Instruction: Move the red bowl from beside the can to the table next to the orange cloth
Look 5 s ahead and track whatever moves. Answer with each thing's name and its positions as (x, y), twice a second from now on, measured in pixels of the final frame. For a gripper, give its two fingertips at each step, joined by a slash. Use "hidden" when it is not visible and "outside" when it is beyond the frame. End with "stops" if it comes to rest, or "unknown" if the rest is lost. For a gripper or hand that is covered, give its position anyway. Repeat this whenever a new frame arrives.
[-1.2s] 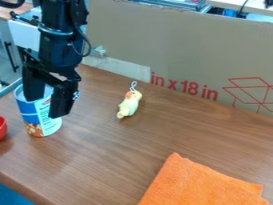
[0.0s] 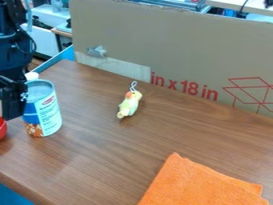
red bowl: (1, 128) (1, 128) (1, 128) hidden hidden hidden hidden hidden (19, 90) (54, 119) (99, 152)
black robot gripper: (0, 102)/(11, 118) (0, 105)/(1, 122) (0, 117)/(0, 133) (0, 124)/(0, 140) (0, 126)/(3, 141) (0, 129)/(1, 136) outside outside (24, 93)/(27, 98) (58, 122)/(61, 127) (102, 158)/(105, 164)

